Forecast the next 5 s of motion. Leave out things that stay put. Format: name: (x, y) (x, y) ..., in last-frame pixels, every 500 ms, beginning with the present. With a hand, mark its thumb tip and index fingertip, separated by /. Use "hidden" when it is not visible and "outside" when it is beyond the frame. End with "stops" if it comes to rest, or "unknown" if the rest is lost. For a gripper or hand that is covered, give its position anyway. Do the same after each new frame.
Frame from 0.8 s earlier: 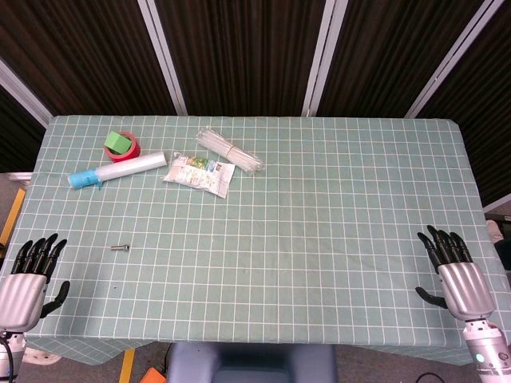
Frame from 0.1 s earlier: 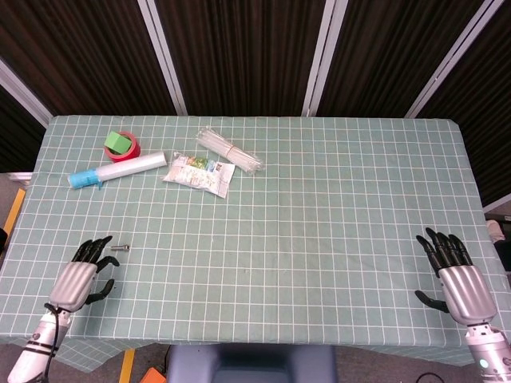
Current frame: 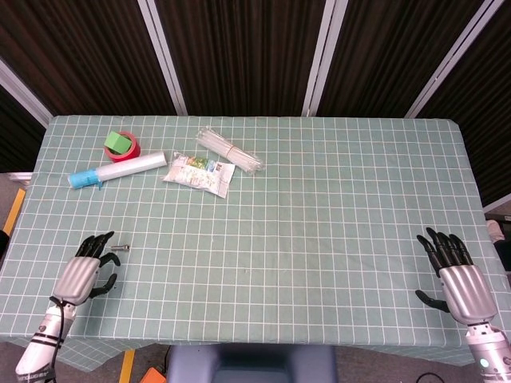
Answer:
small metal bolt: (121, 248) (121, 248) (121, 248) (121, 248) (121, 248) (121, 247) (126, 245) (134, 245) (138, 246) stops
left robot hand: (115, 274)/(119, 265) (112, 262)/(116, 251) (110, 251)/(113, 240) (111, 252)/(113, 244) (112, 252)/(113, 245) (113, 250)/(113, 245) (117, 248)/(118, 242) (126, 247)/(127, 241) (132, 247)/(133, 241) (134, 247)/(136, 241) (140, 248)/(141, 242)

